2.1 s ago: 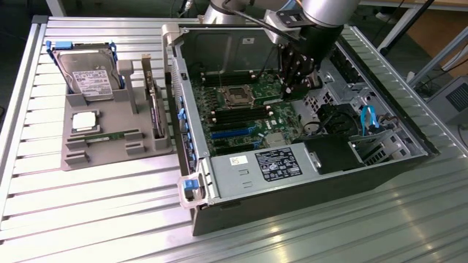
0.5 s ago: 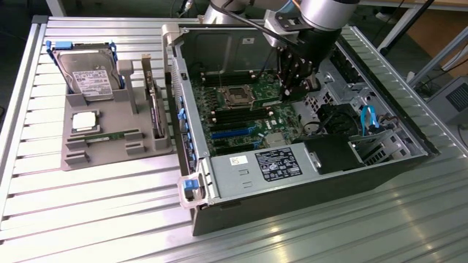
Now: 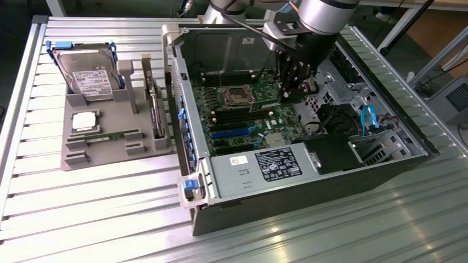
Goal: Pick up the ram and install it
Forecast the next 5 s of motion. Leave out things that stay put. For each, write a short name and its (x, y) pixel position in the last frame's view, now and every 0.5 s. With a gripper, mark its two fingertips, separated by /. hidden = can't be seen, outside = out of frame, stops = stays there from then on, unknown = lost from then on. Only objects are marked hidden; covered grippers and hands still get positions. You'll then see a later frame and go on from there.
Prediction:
green RAM stick: (278, 103) (277, 104) (276, 105) (273, 107) (270, 109) (266, 110) (262, 111) (257, 111) (252, 110) (246, 110) (243, 110)
black robot gripper: (284, 103)/(284, 100) (283, 104)/(283, 101) (283, 104)/(282, 102) (280, 107)/(279, 104) (276, 109)/(275, 106) (271, 110)/(271, 107) (268, 111)/(267, 108) (263, 111)/(262, 108) (257, 110)/(257, 107) (253, 110)/(252, 107) (250, 110)/(249, 107)

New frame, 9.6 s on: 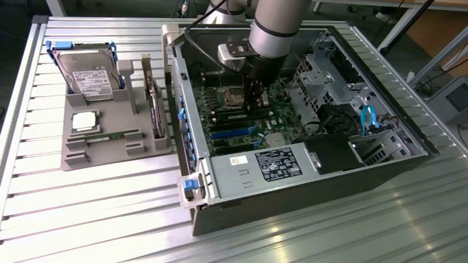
black robot gripper: (247, 115)/(246, 110) (248, 111)/(247, 106) (250, 108)/(248, 103) (252, 108)/(251, 102) (254, 107)/(253, 101) (258, 106)/(256, 101) (268, 105)/(266, 100) (278, 104)/(276, 99) (287, 103)/(286, 99) (299, 102)/(298, 98) (303, 98)/(303, 95)

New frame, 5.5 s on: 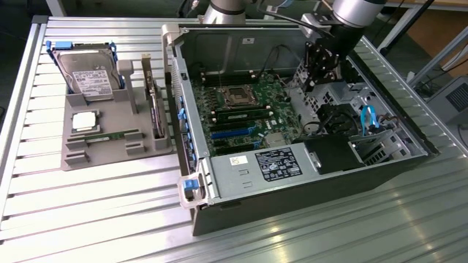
black robot gripper: (308, 92)/(307, 89) (304, 91)/(303, 88) (301, 89)/(300, 87) (301, 88)/(301, 85) (301, 88)/(300, 85) (298, 88)/(298, 85) (292, 90)/(291, 87) (286, 92)/(285, 89) (281, 95)/(280, 92) (277, 100)/(276, 97) (274, 103)/(274, 101)

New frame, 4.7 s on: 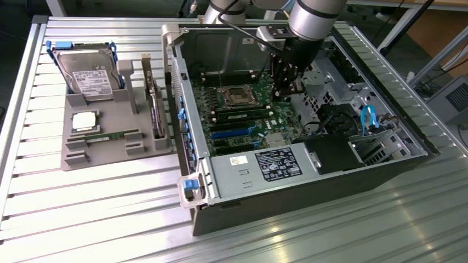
black robot gripper: (276, 102)/(275, 99) (273, 105)/(273, 102) (271, 108)/(271, 105) (271, 110)/(270, 107) (268, 109)/(268, 107) (265, 108)/(264, 105) (254, 110)/(254, 107) (244, 111)/(243, 108) (234, 112)/(233, 109) (227, 114)/(226, 111) (227, 115)/(226, 112)

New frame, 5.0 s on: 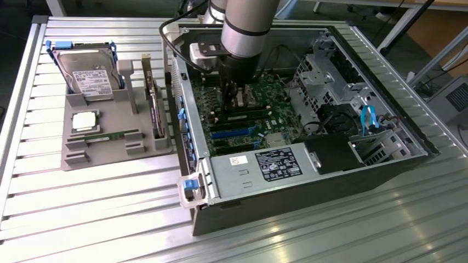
black robot gripper: (227, 115)/(226, 112) (232, 112)/(231, 109) (237, 108)/(236, 106) (244, 103)/(243, 100) (250, 99)/(249, 96) (256, 96)/(255, 93) (263, 92)/(262, 89) (269, 87)/(268, 84) (273, 80)/(273, 77) (277, 74)/(276, 71) (278, 70)/(278, 67)

